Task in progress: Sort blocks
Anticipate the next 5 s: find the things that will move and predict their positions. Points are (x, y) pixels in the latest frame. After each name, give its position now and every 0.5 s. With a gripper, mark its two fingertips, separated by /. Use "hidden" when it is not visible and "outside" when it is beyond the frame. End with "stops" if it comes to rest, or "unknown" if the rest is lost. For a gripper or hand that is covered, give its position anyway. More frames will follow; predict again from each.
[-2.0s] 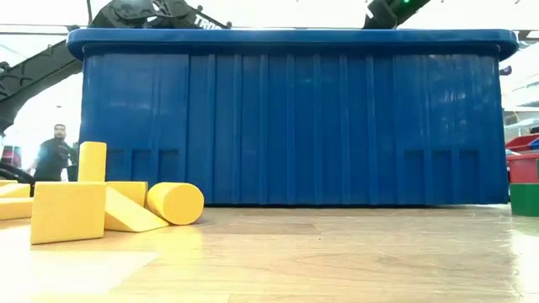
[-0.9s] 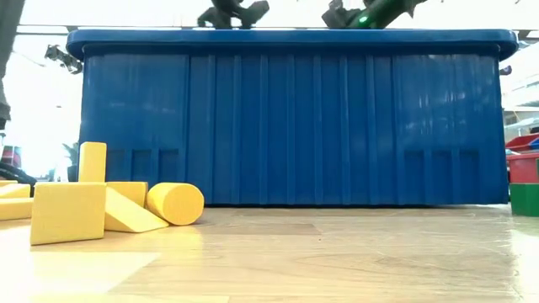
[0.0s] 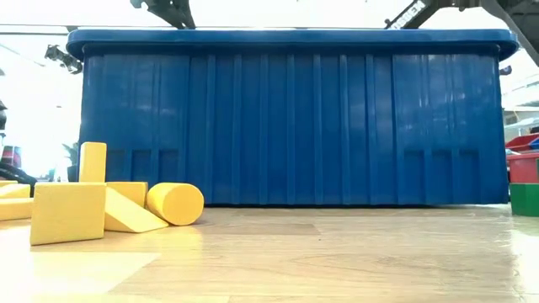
yellow cylinder: hidden hidden hidden hidden (274, 13) hidden (213, 194) (210, 198) stops
yellow cylinder: (175, 203) (175, 203) (175, 203) (175, 203) (175, 203) (175, 203) (175, 203) (168, 203) (163, 203) stops
tall yellow rectangular block: (91, 181) (91, 181) (91, 181) (91, 181) (91, 181) (91, 181) (91, 181) (68, 182) (53, 183) stops
left gripper: (183, 31)/(195, 29) (184, 30)/(198, 29) (184, 30)/(197, 29) (184, 30)/(197, 29) (185, 29)/(197, 29) (186, 29)/(199, 27) (190, 24)/(203, 22) (196, 16)/(208, 13) (198, 12)/(211, 8) stops
right gripper: (299, 147)/(323, 156) (306, 170)/(324, 176) (297, 135)/(313, 140) (284, 77)/(299, 83) (276, 9)/(290, 19) outside (203, 199)/(226, 195) (207, 141)/(232, 150) (216, 51)/(241, 84) outside (299, 74)/(324, 84)

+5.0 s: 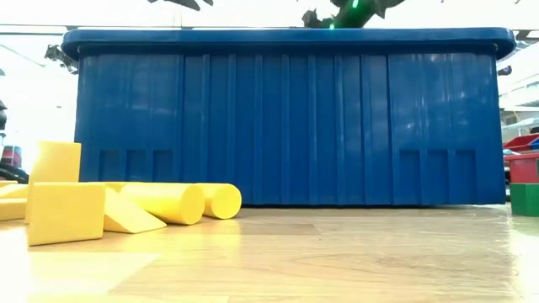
large blue plastic bin: (289, 117) (289, 117) (289, 116) (290, 113) (290, 113) (290, 112) (290, 116) (297, 110) (307, 117) stops
right gripper: (299, 74)/(324, 84) (299, 139)/(324, 147) (312, 173)/(335, 178) (320, 178)/(341, 183) (320, 177)/(341, 182) (313, 173)/(334, 178) (316, 175)/(337, 180) (324, 177)/(344, 182) (318, 164)/(339, 170) (310, 147)/(332, 153) (316, 173)/(337, 178)

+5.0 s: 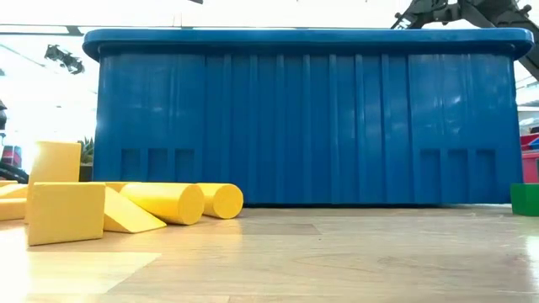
right gripper: (316, 173)/(337, 178) (318, 178)/(339, 183) (318, 178)/(337, 183) (316, 174)/(333, 179) (314, 173)/(329, 178) (310, 164)/(323, 169) (302, 146)/(316, 151) (284, 109)/(297, 114) (258, 56)/(271, 61) outside outside

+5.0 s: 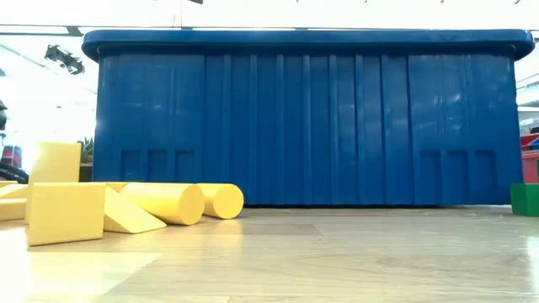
yellow wedge block: hidden (254, 91) (223, 209) (231, 208) stops
left gripper: (203, 3)/(215, 0) (203, 3)/(215, 0) (203, 3)/(215, 0) (203, 3)/(215, 0) outside outside (224, 12)/(236, 8) (214, 5)/(226, 3) (208, 1)/(219, 0) stops
right gripper: outside (247, 67)/(264, 72) (216, 188)/(235, 185) outside outside outside (316, 72)/(339, 80) (318, 112)/(342, 120) (323, 159)/(345, 166) (324, 163)/(344, 168) (337, 76)/(358, 81)

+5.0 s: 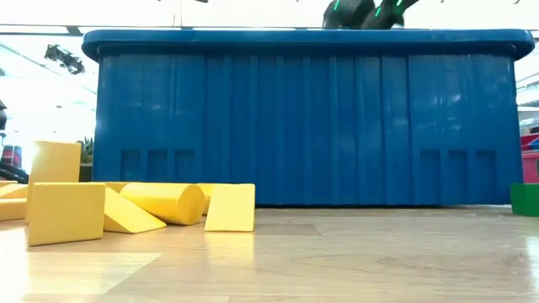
blue rectangular block: hidden hidden hidden (474, 56) (462, 43) (424, 0) hidden (525, 114) (515, 203) (520, 210) (520, 210)
right gripper: (337, 76)/(358, 81) outside outside (457, 46)/(483, 55) (447, 34)/(471, 42) outside outside (505, 105)/(532, 115) (490, 192)/(522, 205) outside (337, 52)/(360, 57)

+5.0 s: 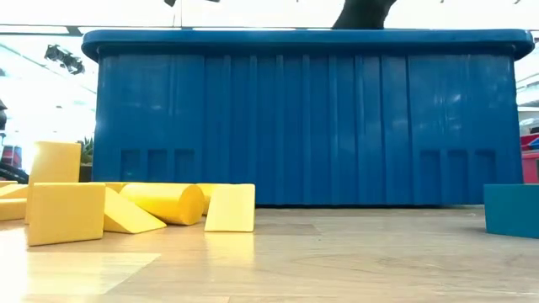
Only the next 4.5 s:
right gripper: (337, 52)/(360, 57) (316, 101)/(339, 108) (318, 151)/(342, 158) (327, 170)/(347, 176) (322, 143)/(341, 148) (317, 98)/(337, 103) (316, 55)/(339, 57) (317, 13)/(346, 9) outside outside

